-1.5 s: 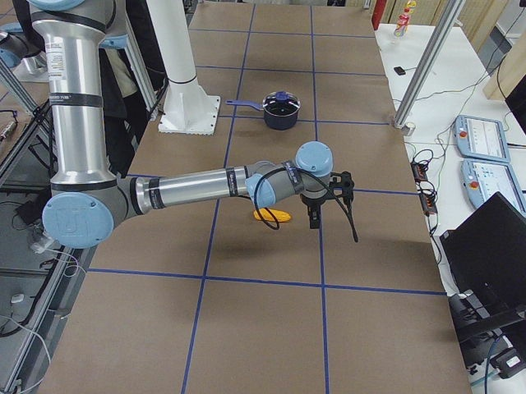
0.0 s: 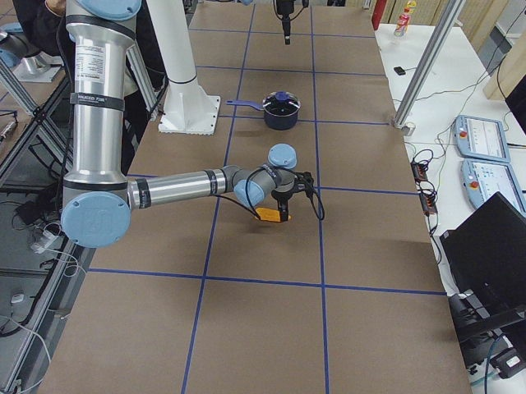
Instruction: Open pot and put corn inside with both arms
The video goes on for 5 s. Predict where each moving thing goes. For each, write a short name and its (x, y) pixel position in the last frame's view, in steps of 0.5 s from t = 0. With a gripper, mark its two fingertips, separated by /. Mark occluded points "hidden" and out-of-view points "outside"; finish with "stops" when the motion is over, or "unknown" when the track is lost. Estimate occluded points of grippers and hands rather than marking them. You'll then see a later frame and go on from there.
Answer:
yellow corn cob: (272, 216) (272, 216) (272, 216) (272, 216) (272, 216) (275, 211) (280, 203) (285, 195) (291, 182) (298, 166) (299, 148)
glass lid with blue knob: (281, 102) (281, 102) (281, 102) (281, 102) (281, 102) (281, 102) (281, 102) (281, 102) (283, 95) (285, 85) (289, 74)
left gripper: (288, 44)/(288, 41) (284, 60)/(284, 56) (284, 71)/(284, 67) (286, 80)/(286, 76) (289, 89)/(289, 85) (288, 94)/(288, 89) (285, 96)/(285, 92) (283, 98)/(283, 94) (283, 93)/(283, 89) (286, 83)/(286, 80) (289, 72)/(289, 69)
right gripper: (284, 221)/(284, 213) (281, 218)/(281, 212) (279, 218)/(279, 212) (278, 219)/(277, 213) (276, 220)/(275, 214) (278, 216)/(278, 210) (283, 209)/(283, 202) (288, 201)/(288, 195) (294, 188)/(293, 182) (299, 172)/(300, 166) (299, 153)/(300, 147)

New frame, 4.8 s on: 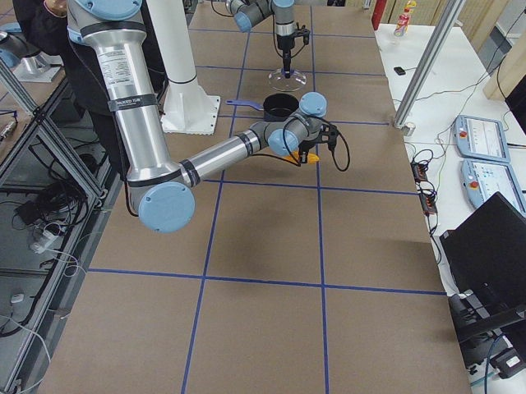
yellow corn cob: (302, 158) (296, 137) (290, 116) (282, 103) (282, 100) (284, 101) (284, 103) (282, 104) (281, 107) (281, 112) (280, 116)
glass lid with blue knob: (287, 80) (292, 67) (298, 54) (300, 46) (295, 43) (291, 41) (290, 42) (290, 45) stops
left gripper: (287, 78)/(287, 75) (293, 65)/(293, 62) (298, 52)/(298, 49) (300, 43)/(300, 40) (295, 41)/(295, 37) (291, 38)/(292, 36) (290, 38)/(291, 36) (290, 41)/(291, 39) (289, 40)/(292, 38) (288, 35)/(293, 33) (287, 31)/(294, 29)
right gripper: (302, 163)/(303, 157) (295, 141)/(297, 136) (288, 120)/(290, 115) (279, 107)/(282, 102) (279, 104)/(282, 99) (282, 104)/(285, 99) (283, 106)/(285, 101) (280, 107)/(282, 102) (281, 108)/(284, 102) (286, 108)/(288, 102) (290, 108)/(291, 101)

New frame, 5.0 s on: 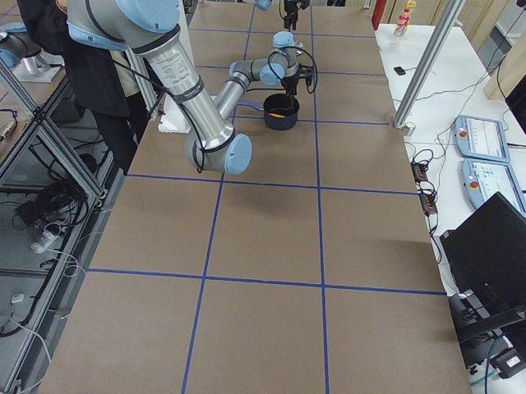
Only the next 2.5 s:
left gripper: (287, 30)/(294, 29) (292, 19)/(300, 15) outside outside outside outside
right gripper: (290, 108)/(292, 101) (329, 139)/(332, 134) (339, 176)/(342, 171) (334, 217)/(335, 210) (329, 251)/(329, 243) (325, 256)/(325, 248)

